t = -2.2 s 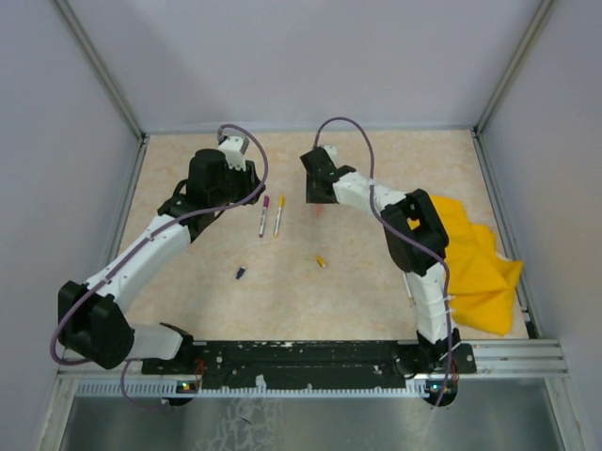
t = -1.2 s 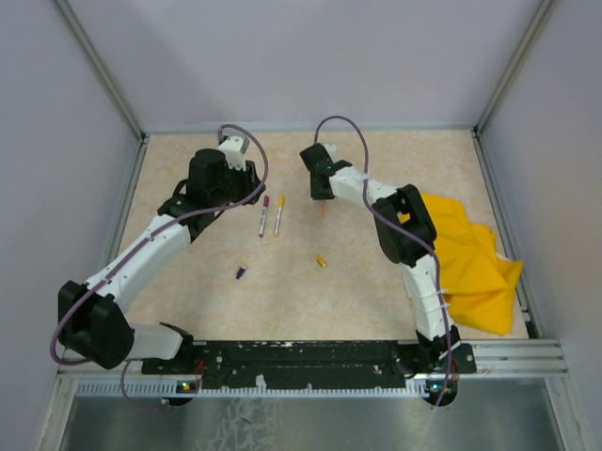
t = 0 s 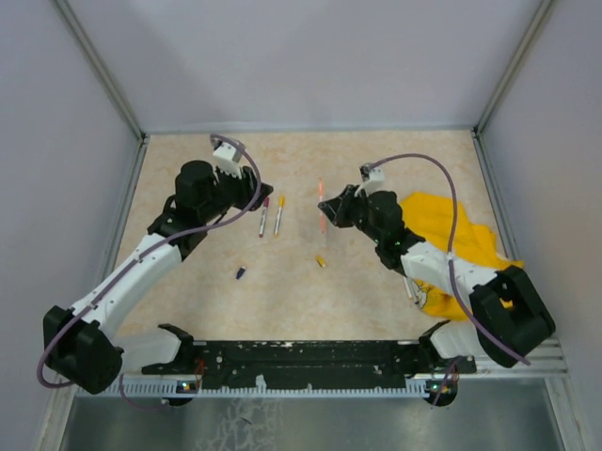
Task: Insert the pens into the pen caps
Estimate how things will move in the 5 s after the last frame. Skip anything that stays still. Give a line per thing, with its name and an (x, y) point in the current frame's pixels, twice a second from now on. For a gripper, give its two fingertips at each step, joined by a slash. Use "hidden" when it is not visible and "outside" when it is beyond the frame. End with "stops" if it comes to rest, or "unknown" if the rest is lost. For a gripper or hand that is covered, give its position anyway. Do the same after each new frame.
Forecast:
orange pen: (322, 206) (330, 199) (332, 199) (333, 199) (332, 199) (332, 204) (333, 208) (325, 206) (314, 202) (303, 198) (293, 192)
robot's left gripper: (263, 185)/(273, 188) (307, 196)/(317, 203) (322, 201)/(331, 209) (331, 208)/(334, 211) (333, 210)/(333, 210) (335, 215)/(335, 215) (335, 216)/(336, 218) (336, 214)/(337, 215) (333, 215)/(333, 215) (318, 207)/(318, 207) (296, 189)/(296, 189)
robot's right gripper: (321, 203)/(323, 203) (336, 194)/(337, 195) (337, 195)/(337, 195) (332, 197)/(332, 197) (331, 198)/(333, 197) (334, 192)/(338, 192) (335, 193)/(336, 193) (330, 199)/(330, 199) (330, 204)/(334, 203) (355, 207)/(363, 207) (377, 233)/(387, 235)

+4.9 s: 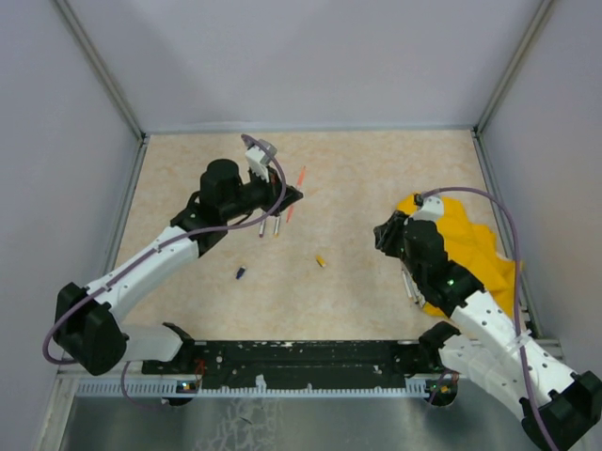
orange pen: (295, 195) (287, 187) (282, 186) stops
robot's left gripper: (301, 193)/(301, 193) (292, 185)/(292, 185) (287, 184)/(287, 184) stops
robot's right gripper: (377, 227)/(387, 230) (377, 244)/(388, 246) (382, 253)/(392, 255) (386, 253)/(397, 256) (391, 252)/(404, 256) (393, 256)/(406, 258) (397, 260)/(404, 261) (395, 260)/(397, 261) (369, 263)/(371, 263) stops

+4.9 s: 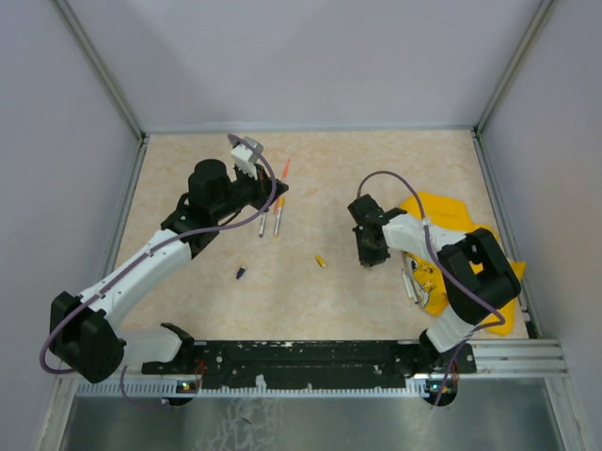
robot's right gripper: (366, 265)/(370, 264) (364, 254)/(365, 254) (343, 242)/(345, 241) (323, 271)/(324, 269) (333, 296)/(333, 294) (336, 302)/(335, 298) (330, 296)/(330, 290) (324, 272)/(328, 267) (334, 271)/(344, 271) (334, 284)/(346, 289) (334, 291)/(346, 297)

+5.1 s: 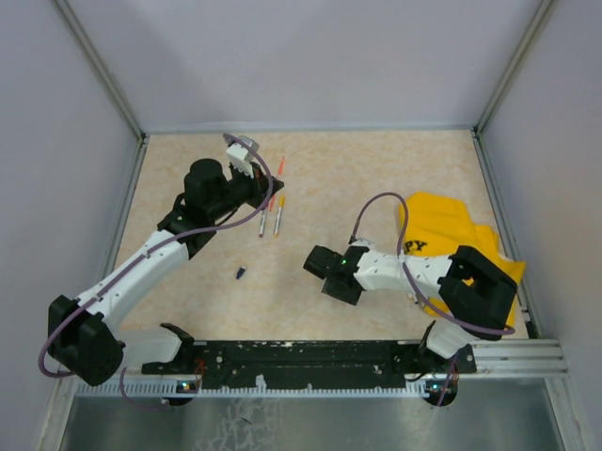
orange pen: (277, 183) (277, 183) (277, 183) (277, 183) (277, 183) (277, 183) (277, 183) (277, 183) (281, 186) (287, 191) (294, 198)
clear pen cap: hidden hidden hidden (345, 299) (345, 299) (345, 299) (345, 299) (345, 299) (343, 271) (340, 226) (334, 191)
robot's left gripper: (282, 182)/(282, 182) (282, 182)/(282, 182) (282, 182)/(282, 182) (282, 182)/(282, 182) (282, 182)/(282, 182) (282, 182)/(282, 182) (282, 182)/(282, 182) (282, 182)/(282, 182) (282, 182)/(282, 182) (290, 188)/(290, 188) (299, 200)/(299, 200)
robot's right gripper: (334, 292)/(346, 297) (333, 294)/(344, 298) (337, 295)/(340, 296) (336, 294)/(338, 294) (347, 287)/(349, 287) (342, 293)/(349, 291) (341, 294)/(349, 292) (344, 298)/(348, 297) (342, 280)/(343, 280) (339, 228)/(340, 228) (334, 191)/(334, 191)

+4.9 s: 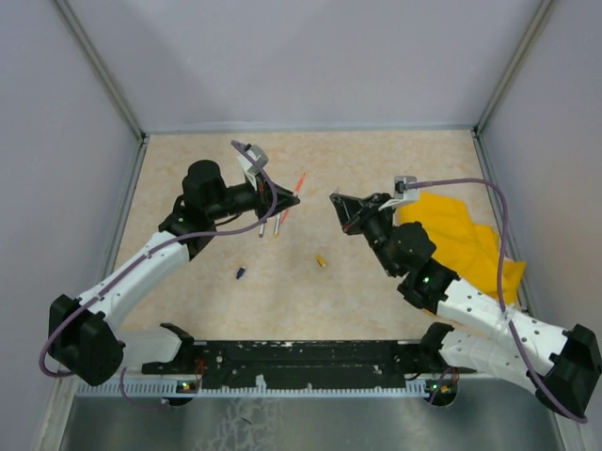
clear pen cap: (336, 193) (324, 178) (315, 166) (313, 168) (311, 169) (307, 173) (307, 174) (309, 166) stops
robot's right gripper: (335, 193)/(336, 193) (321, 169)/(322, 169) (315, 167)/(315, 167) (312, 170)/(312, 170) (311, 170)/(312, 170) (307, 174)/(307, 174) (306, 177)/(307, 177) (309, 163)/(310, 163) (310, 164)/(310, 164) (310, 170)/(311, 170) (310, 172)/(311, 172)

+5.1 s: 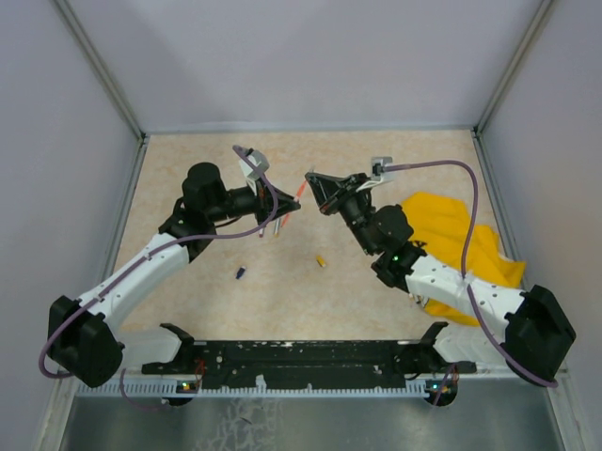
clear pen cap: (311, 171) (312, 174) (311, 174) (312, 171) (313, 169) (313, 165) (311, 166) (311, 170) (309, 173) (306, 178) (304, 182)
robot's right gripper: (310, 173)/(310, 173) (310, 177)/(311, 177) (310, 177)/(310, 177) (310, 173)/(311, 172) (312, 171)/(312, 171) (312, 167)/(312, 167) (310, 168)/(311, 168) (310, 172)/(310, 172) (309, 174)/(309, 174) (306, 182)/(306, 181) (302, 184)/(305, 183)

